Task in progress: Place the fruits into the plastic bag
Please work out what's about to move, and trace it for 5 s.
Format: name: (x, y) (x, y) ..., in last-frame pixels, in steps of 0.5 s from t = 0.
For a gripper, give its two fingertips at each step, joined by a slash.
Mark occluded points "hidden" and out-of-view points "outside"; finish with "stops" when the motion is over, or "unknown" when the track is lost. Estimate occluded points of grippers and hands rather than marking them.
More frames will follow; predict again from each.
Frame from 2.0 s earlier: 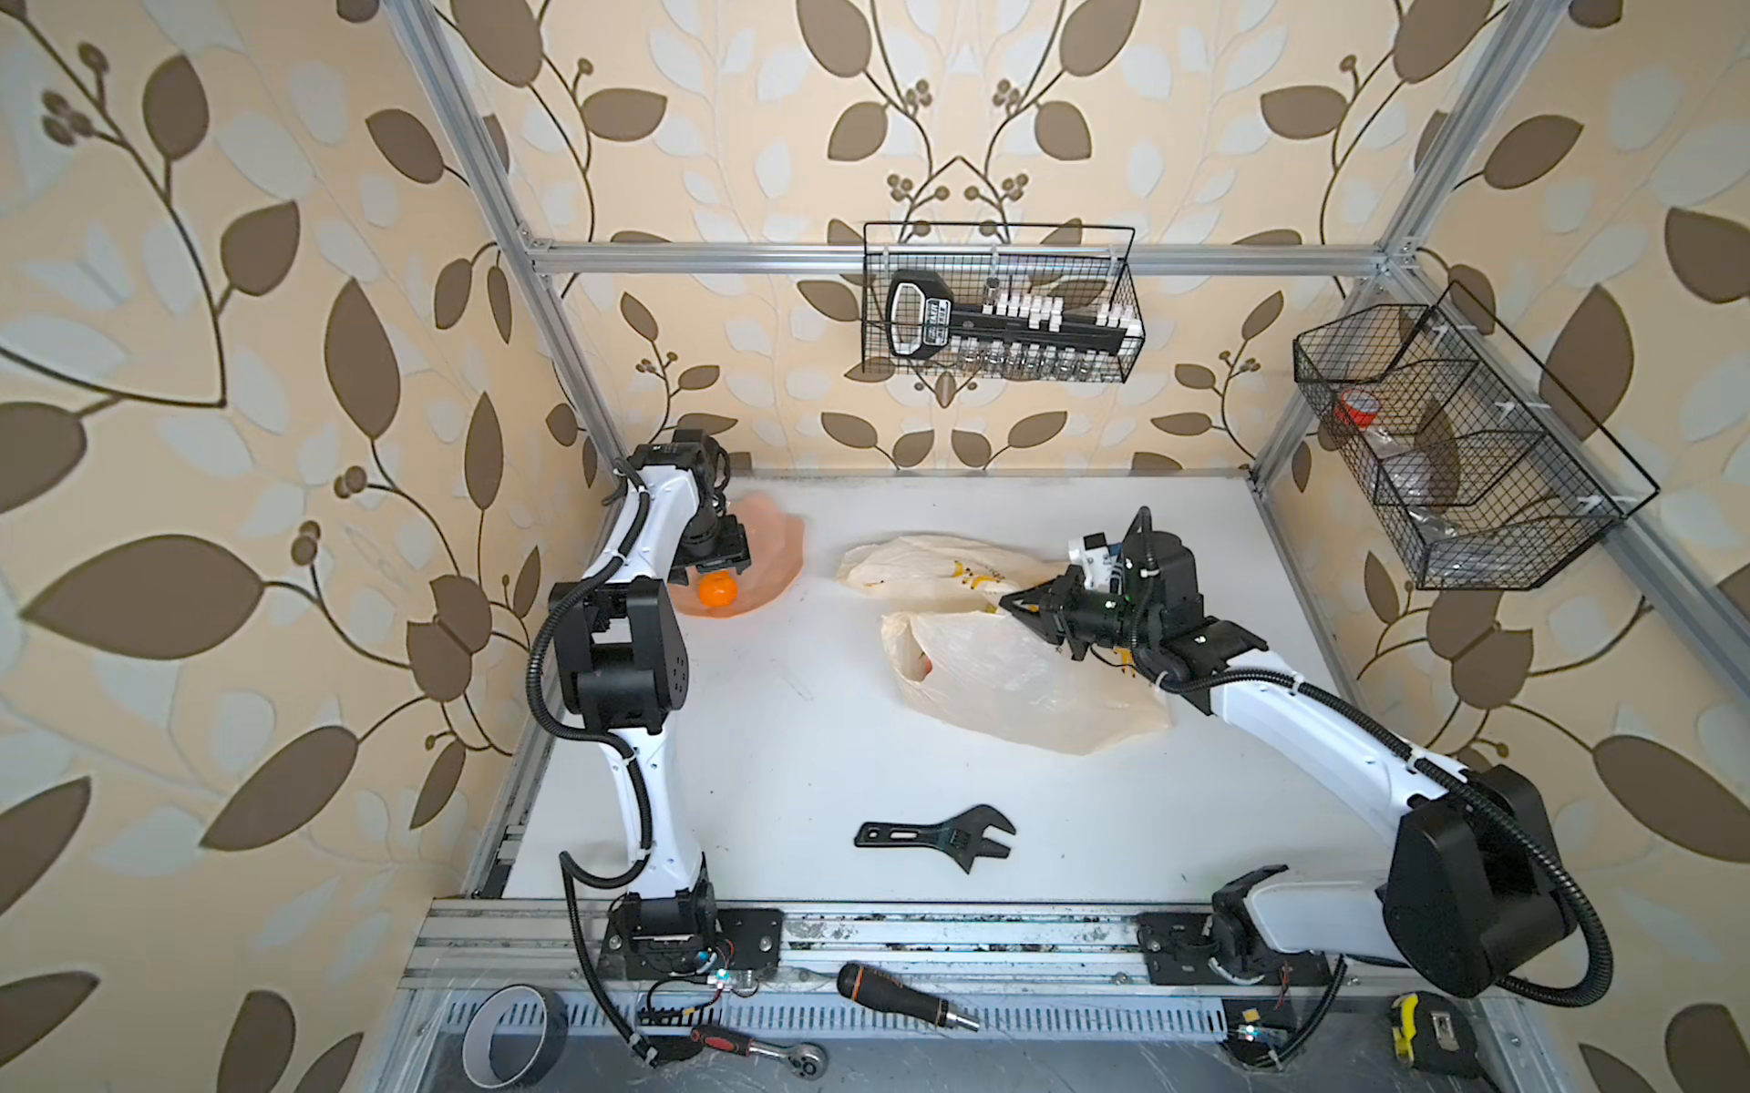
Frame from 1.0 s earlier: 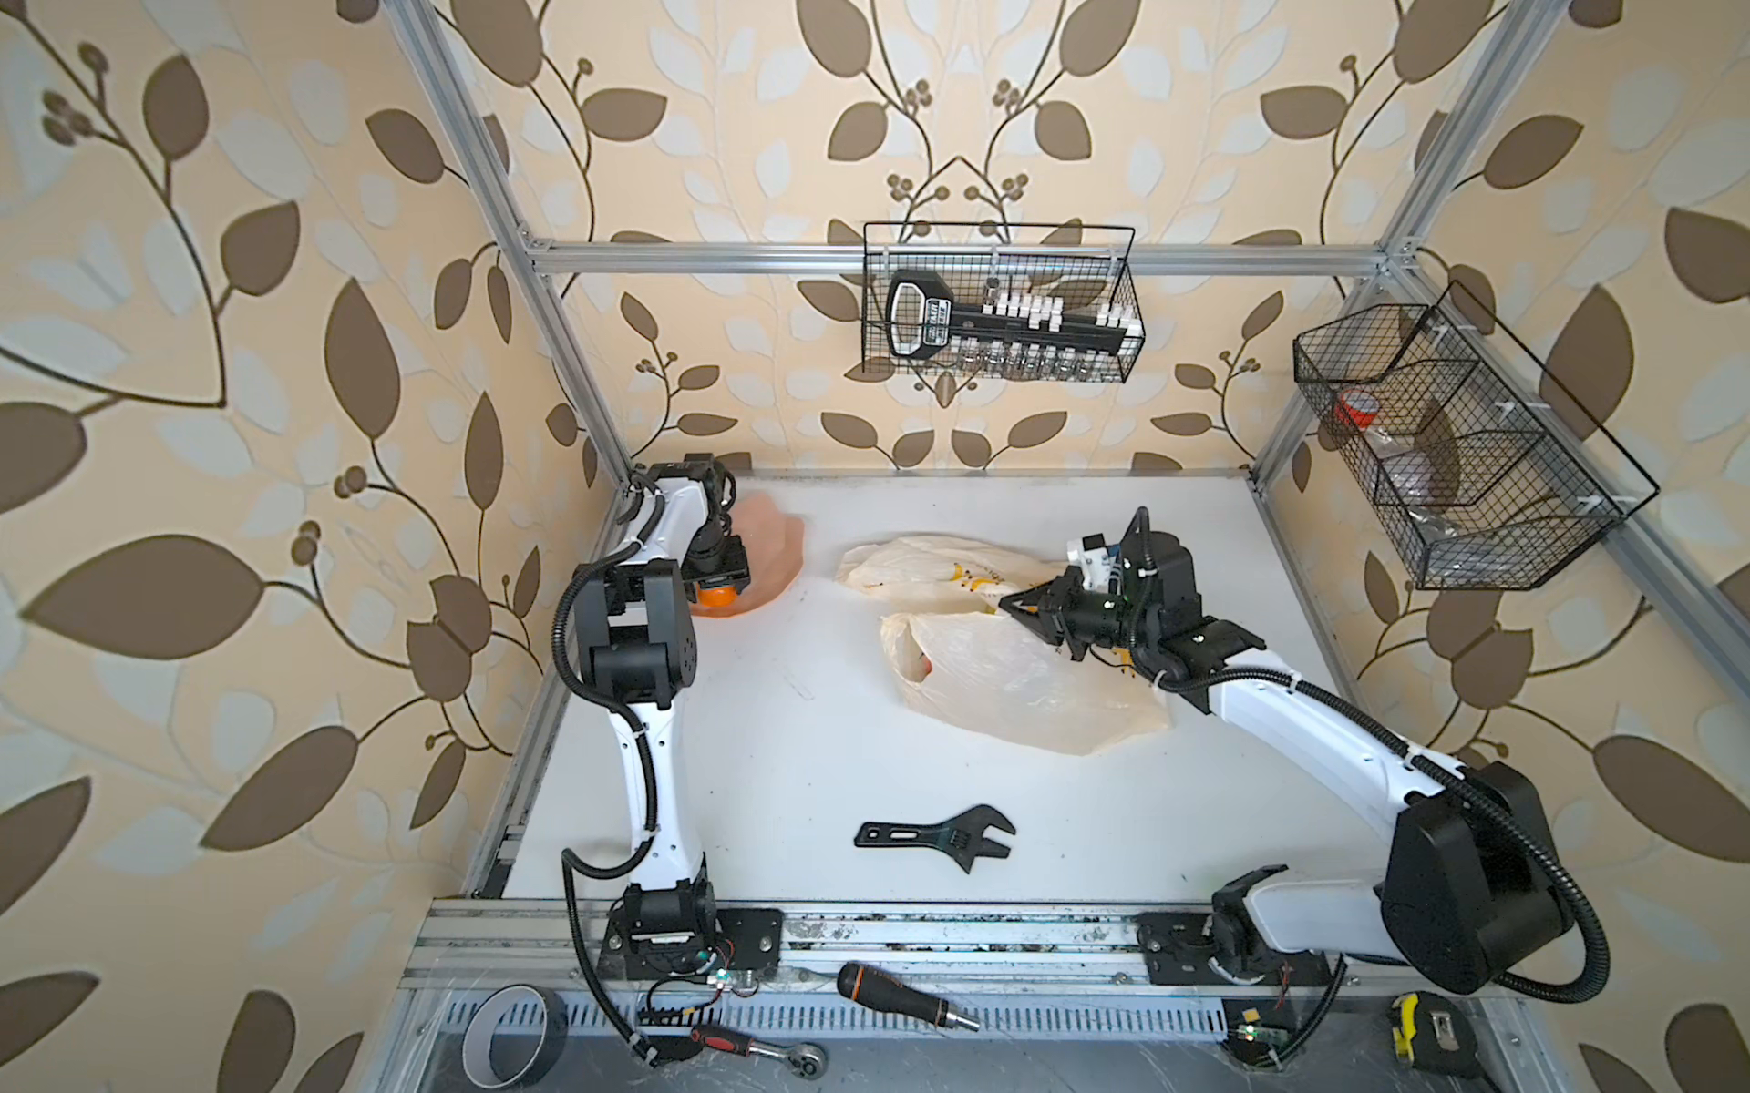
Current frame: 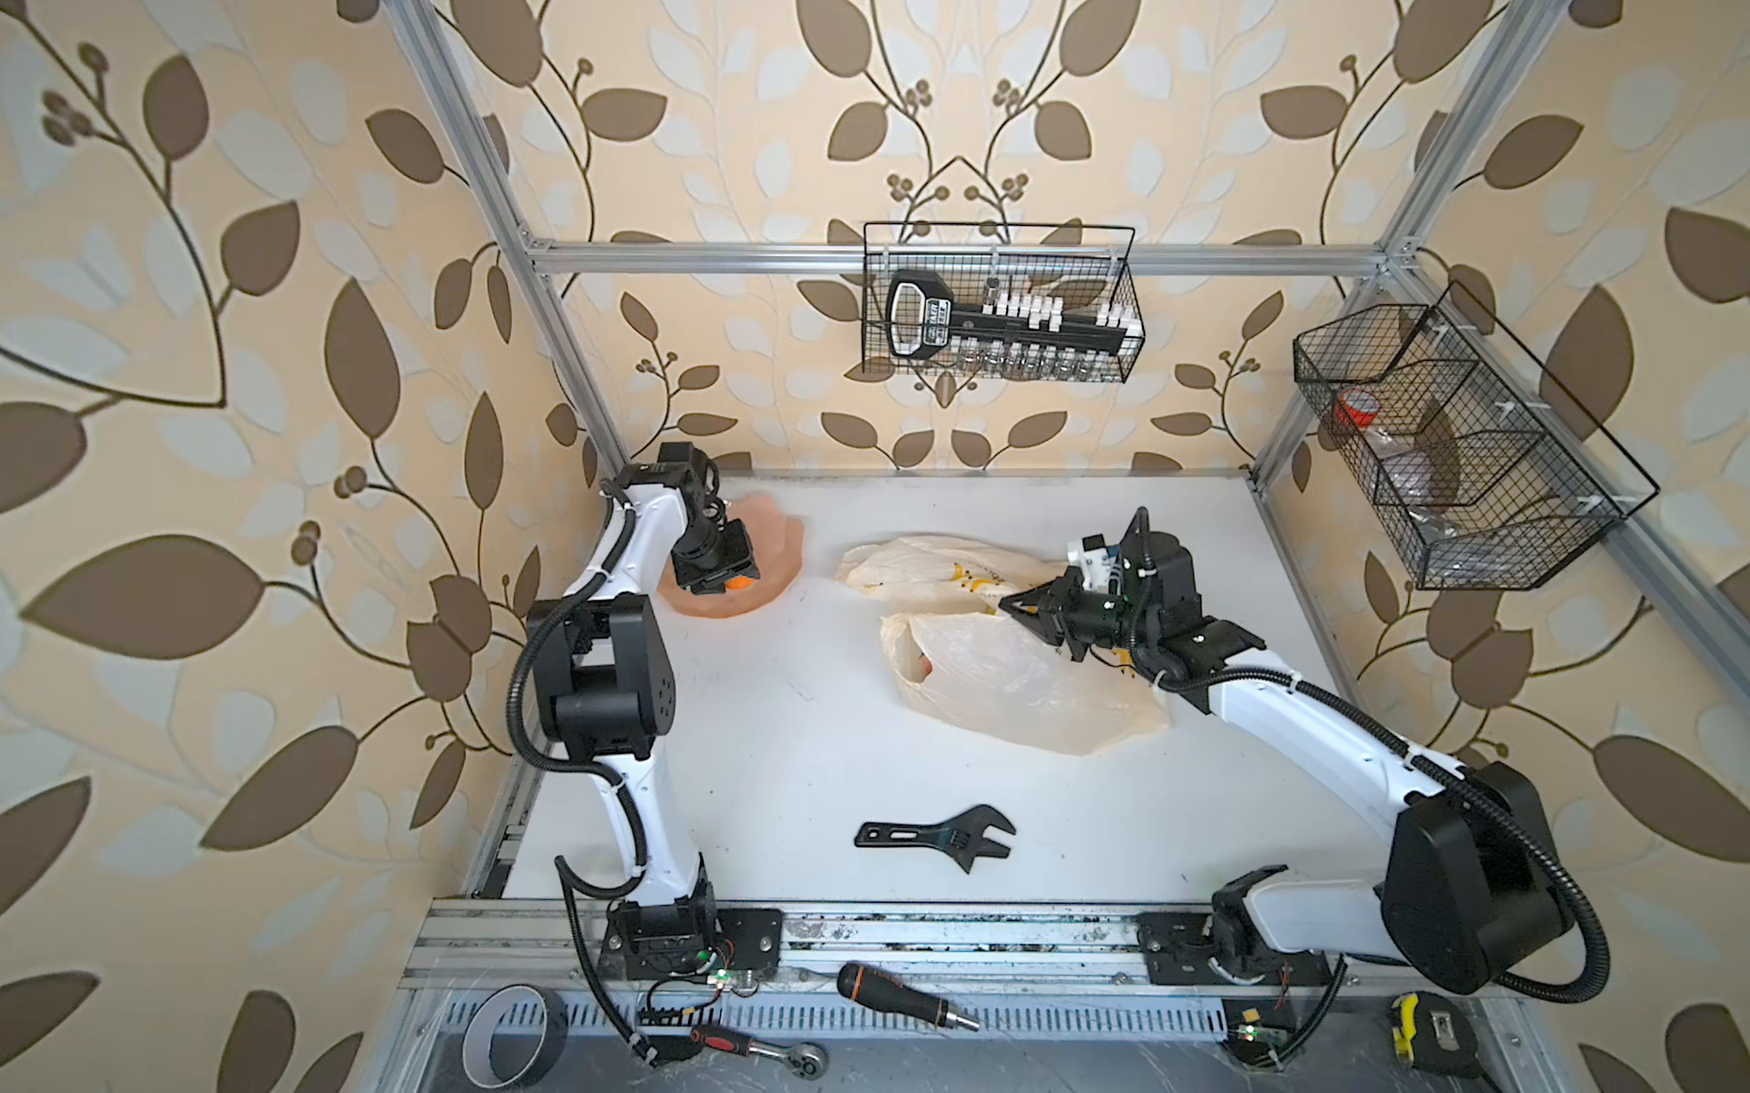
orange: (736, 577) (787, 574) (846, 638) (839, 723) (792, 814) (766, 866) stops
robot's left gripper: (729, 588)/(757, 576) (788, 590)/(808, 573) (873, 609)/(888, 591) (880, 638)/(906, 613) (791, 684)/(853, 655) (760, 780)/(830, 752) (737, 798)/(809, 772) (726, 855)/(796, 831) (736, 860)/(801, 836) (736, 874)/(795, 851) (746, 871)/(795, 851)

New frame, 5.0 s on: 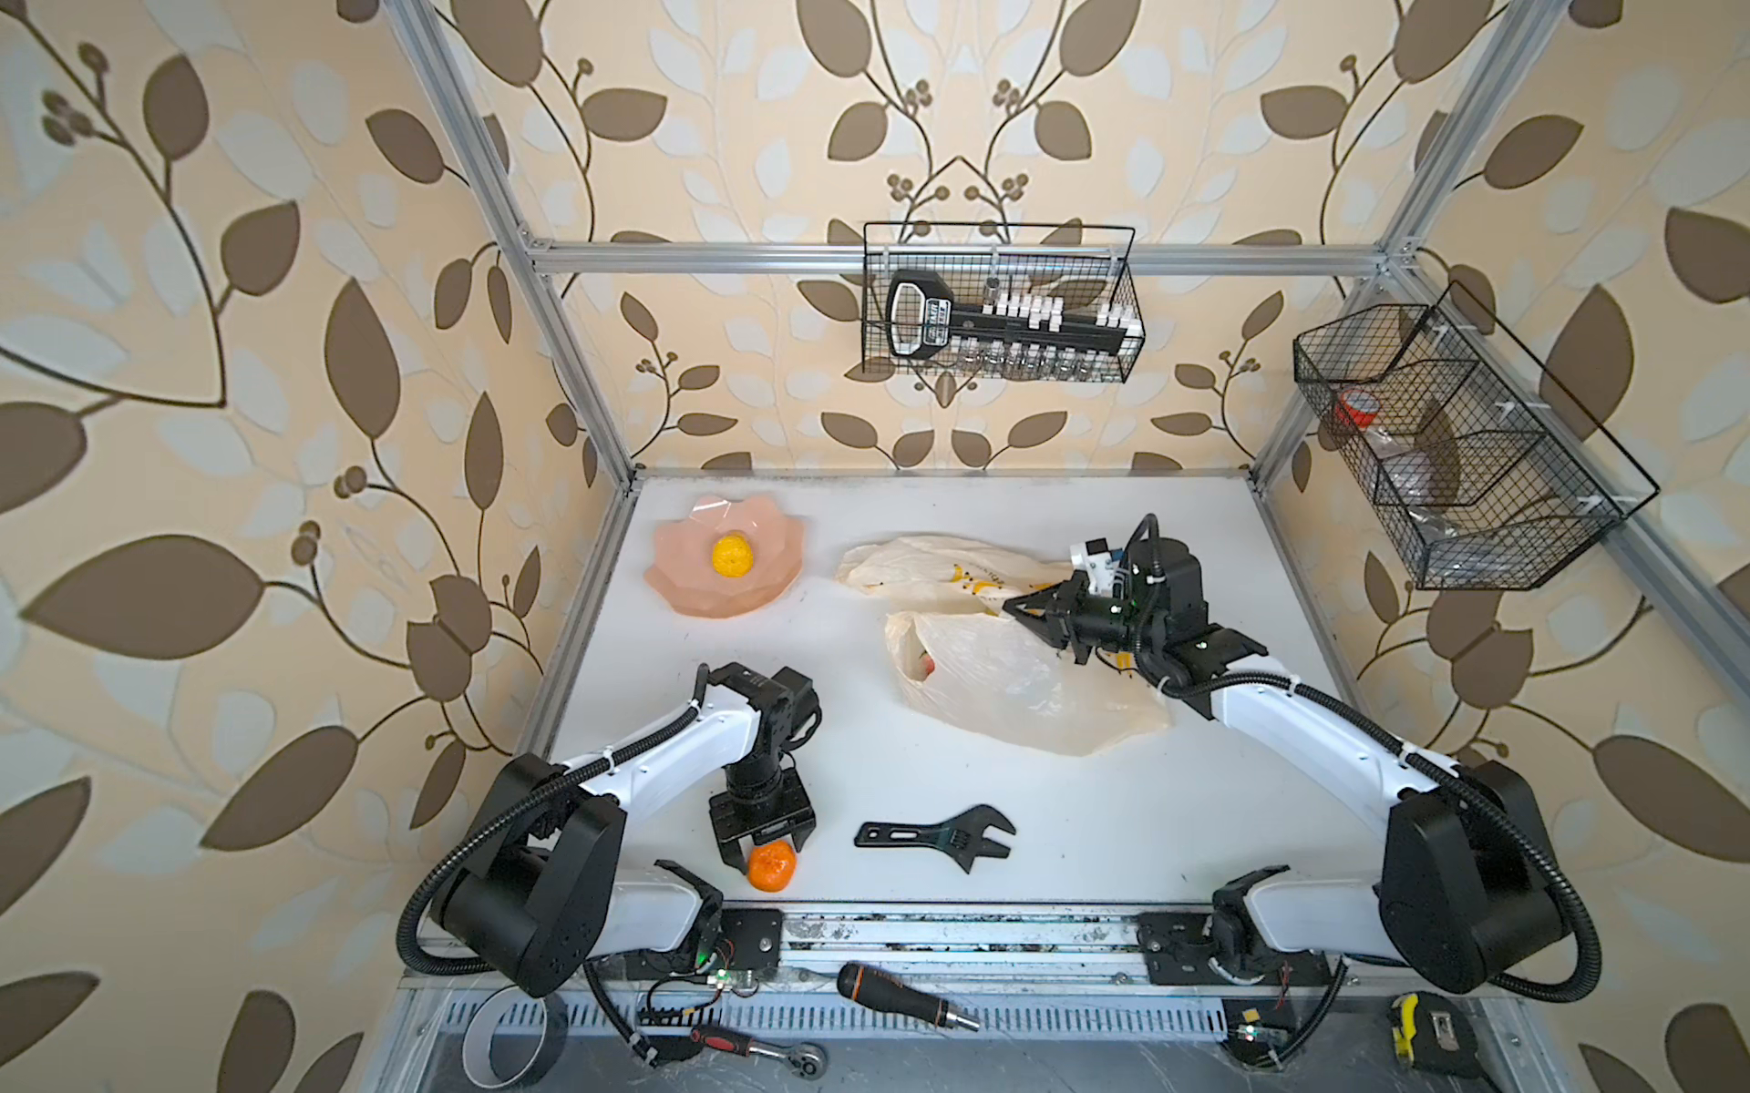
orange: (771, 863) (773, 863) (797, 822) (794, 751) (763, 676) (692, 678) hidden hidden (604, 645) stops
robot's left gripper: (746, 871)/(795, 851) (748, 879)/(801, 862) (767, 863)/(805, 850) (823, 751)/(857, 737) (856, 671)/(873, 657) (758, 677)/(809, 633) (635, 695)/(685, 639) (599, 679)/(646, 624) (574, 672)/(618, 619) (586, 677)/(622, 633) (589, 667)/(618, 626)

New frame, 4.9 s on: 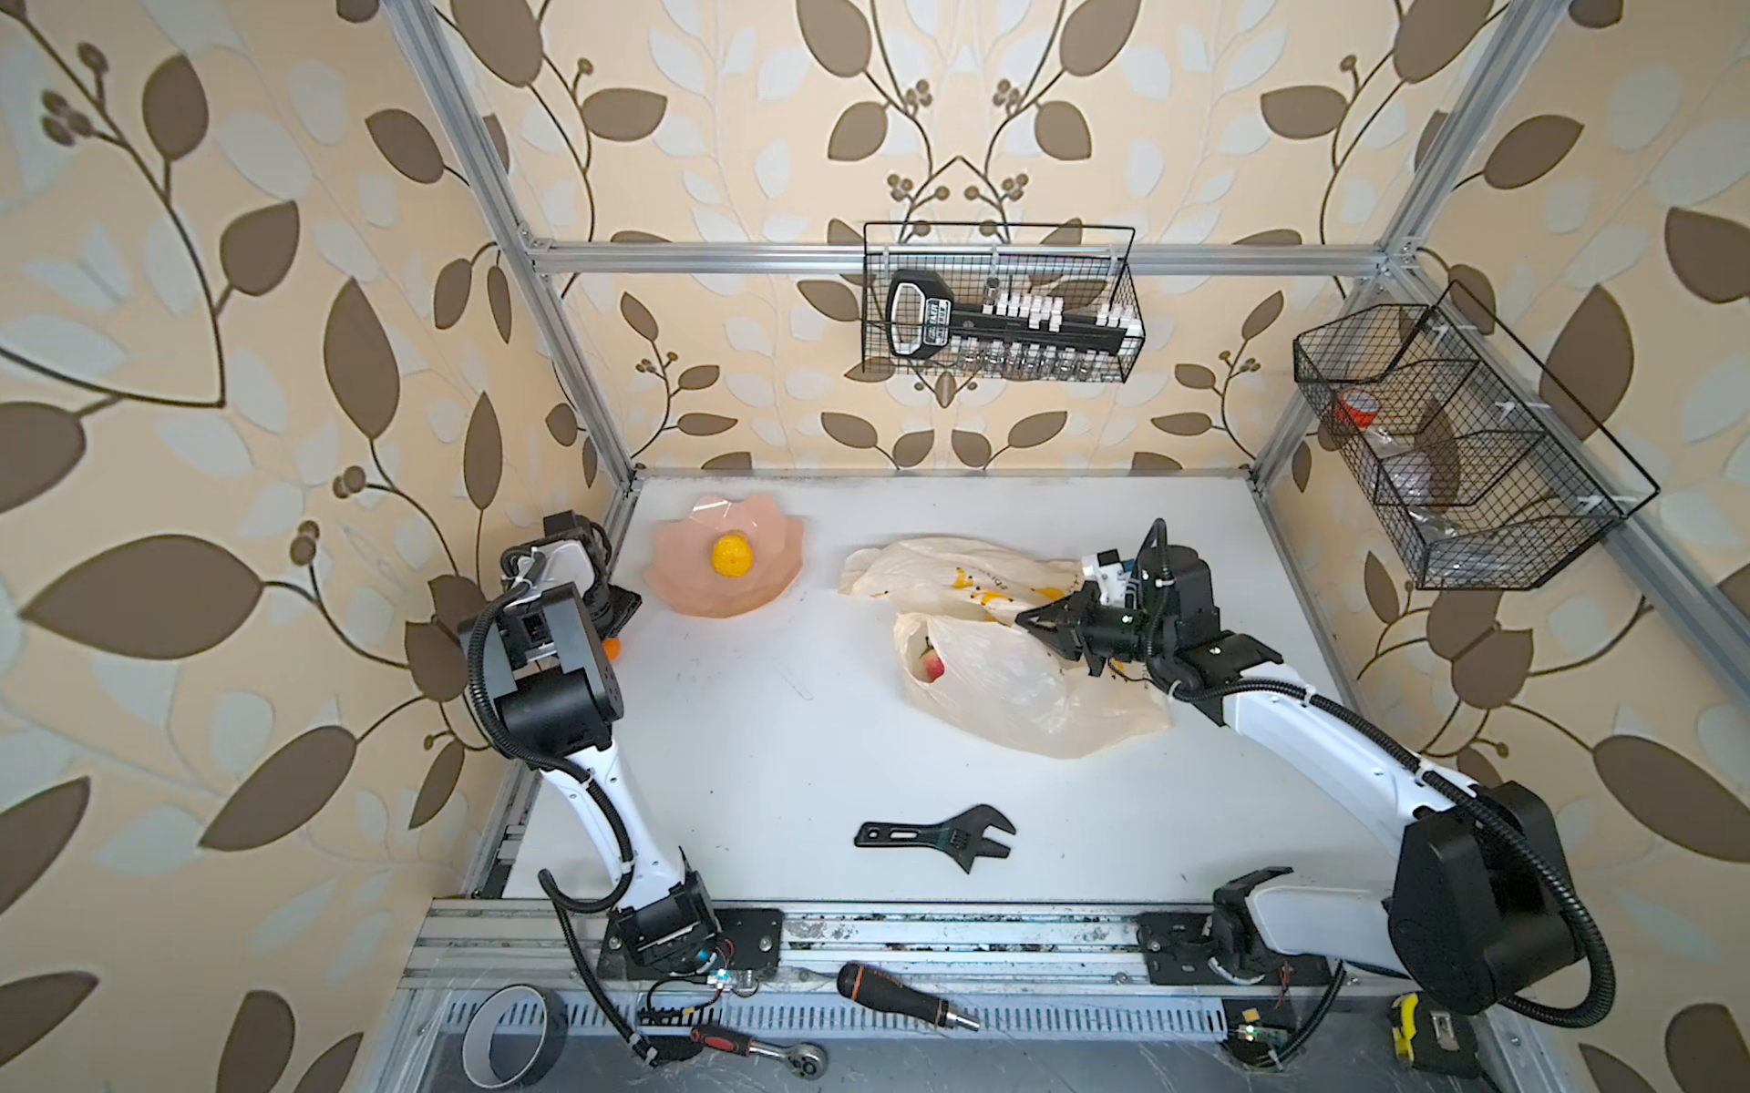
orange: (604, 645) (607, 642) (618, 648) hidden (872, 601) (899, 620) (930, 653) hidden (946, 689) hidden hidden
red strawberry: (935, 664) (935, 664) (935, 664) (935, 664) (935, 664) (941, 672) (963, 700) (971, 708) hidden (949, 694) (949, 694)
robot's left gripper: (587, 668)/(619, 626) (599, 661)/(619, 632) (620, 658)/(643, 628) (731, 591)/(758, 564) (868, 616)/(890, 592) (897, 630)/(918, 606) (958, 683)/(982, 662) (1007, 668)/(1032, 649) (950, 662)/(1003, 631) (828, 610)/(890, 585) (705, 577)/(759, 557)

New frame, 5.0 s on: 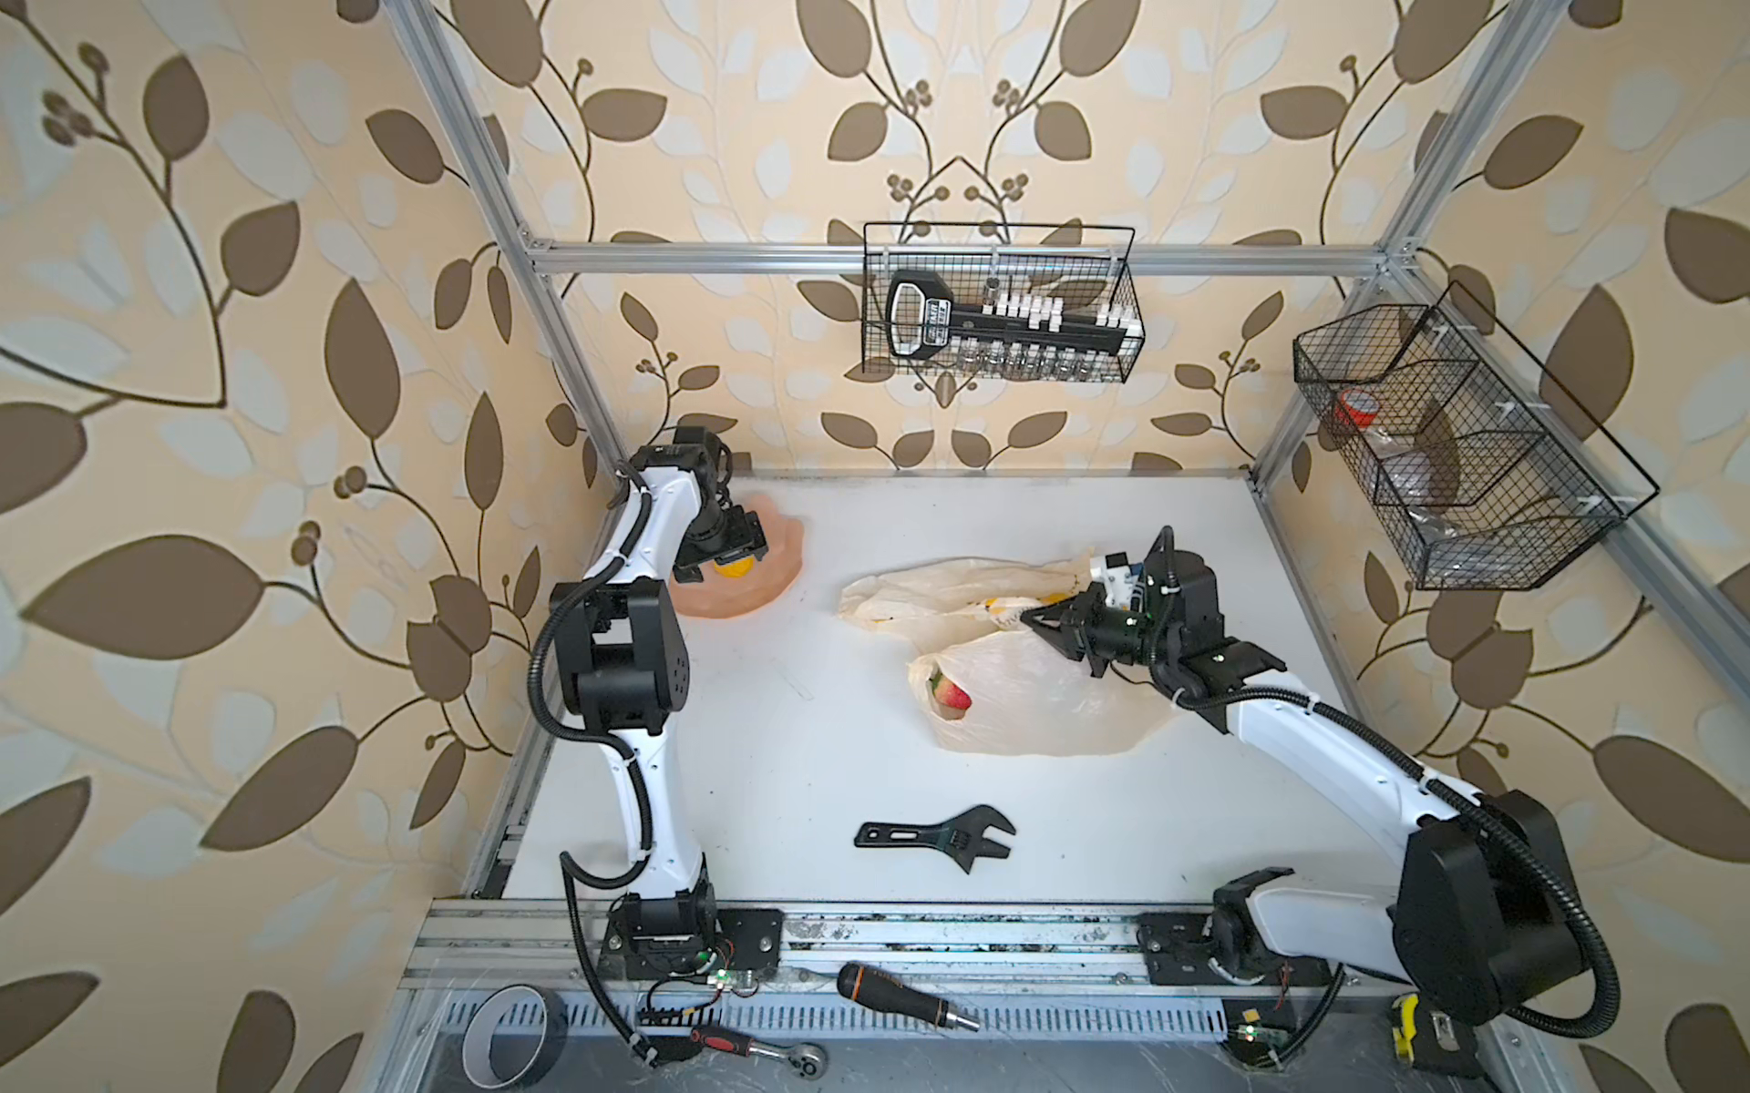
yellow lemon: (733, 555) (736, 558) (740, 562) (777, 582) (836, 614) (896, 647) hidden hidden hidden hidden hidden
robot's left gripper: (705, 577)/(759, 557) (699, 565)/(747, 547) (721, 560)/(752, 547) (747, 572)/(776, 552) (861, 632)/(886, 609) (887, 663)/(913, 639) (970, 663)/(998, 642) (925, 655)/(979, 618) (865, 605)/(927, 598) (859, 606)/(912, 636) (889, 604)/(893, 606)

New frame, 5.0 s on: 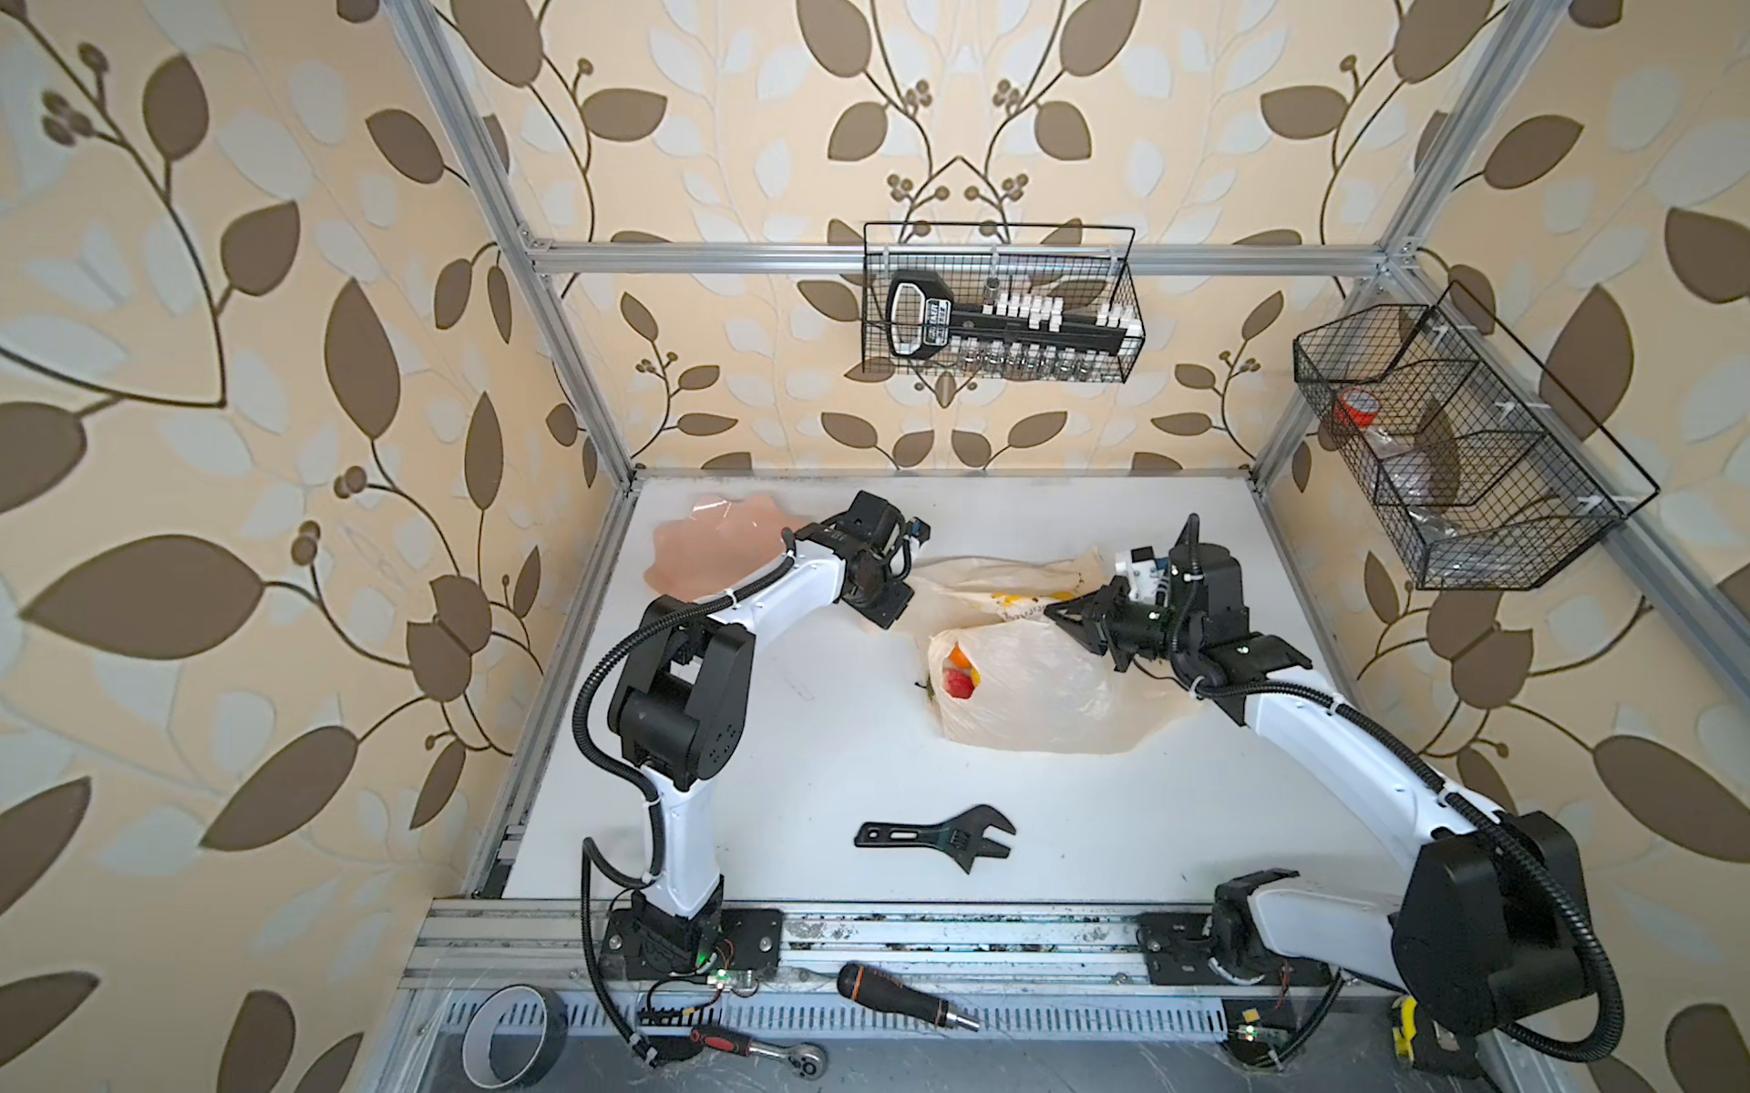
orange: (962, 664) (958, 652) (971, 636) (973, 634) (969, 635) (960, 640) (948, 647) (928, 657) stops
yellow lemon: hidden (990, 628) hidden (995, 691) hidden hidden (982, 679) (971, 669) hidden (982, 664) hidden
cream plastic bag: (1042, 653) (1035, 633) (1019, 611) (1016, 618) (1010, 621) (1002, 627) (993, 634) (980, 631) stops
red strawberry: (954, 683) (953, 698) (991, 715) (995, 712) (992, 718) (987, 716) hidden (967, 715) (975, 701) (979, 705) hidden
robot's left gripper: (889, 604)/(893, 606) (918, 567)/(919, 567) (939, 533)/(940, 532) (944, 528)/(945, 527) (942, 535)/(944, 534) (936, 546)/(936, 545) (908, 586)/(909, 586) (876, 640)/(877, 639) (902, 646)/(903, 646) stops
robot's right gripper: (1047, 610)/(1048, 612) (1086, 569)/(1087, 570) (1131, 506)/(1155, 536) (1012, 621)/(1040, 643) (944, 696)/(980, 718) (965, 683)/(1004, 708) (969, 659)/(1008, 682) (1028, 640)/(1067, 653) (1012, 582)/(1053, 589) (958, 662)/(999, 663) (934, 672)/(979, 667)

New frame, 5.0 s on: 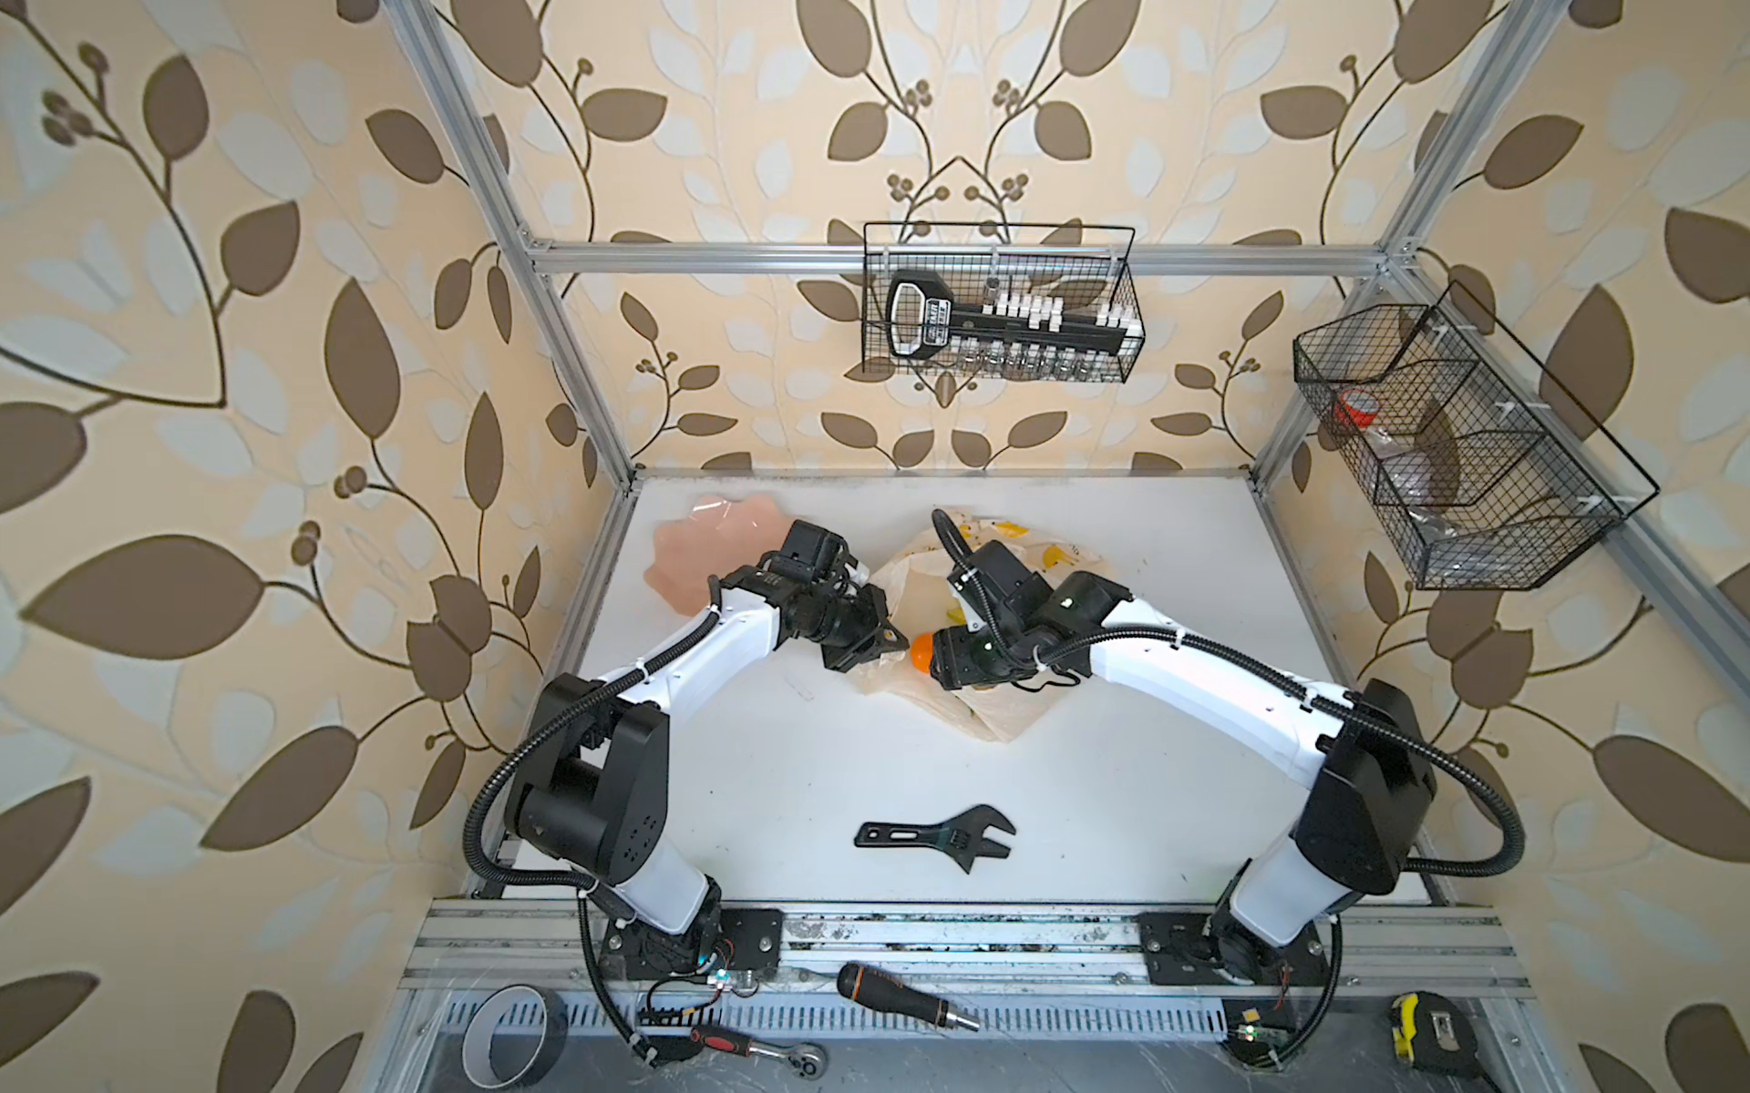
orange: (927, 653) (928, 652) (930, 650) (930, 648) (930, 648) (930, 647) (930, 645) (917, 589) (871, 598) (884, 610) (880, 612)
cream plastic bag: (979, 623) (979, 623) (978, 623) (976, 623) (976, 623) (975, 621) (971, 615) (991, 523) (959, 556) (941, 600) (932, 598)
red strawberry: hidden hidden hidden (979, 691) hidden hidden (965, 691) (940, 551) hidden (926, 628) (924, 637)
robot's left gripper: (905, 644)/(906, 643) (900, 642)/(901, 642) (892, 635)/(893, 634) (893, 629)/(894, 628) (893, 629)/(894, 628) (893, 630)/(894, 629) (892, 614)/(893, 613) (894, 428)/(895, 427) (894, 403)/(895, 402) (871, 519)/(900, 484) (708, 534)/(761, 481)
robot's right gripper: (933, 671)/(978, 665) (928, 682)/(968, 675) (958, 683)/(962, 682) (971, 666)/(979, 664) (934, 696)/(967, 687) (948, 701)/(957, 698) (968, 660)/(971, 659) (1093, 459)/(1095, 459) (1097, 487)/(1099, 487) (1080, 562)/(1097, 571) (1159, 523)/(1211, 555)

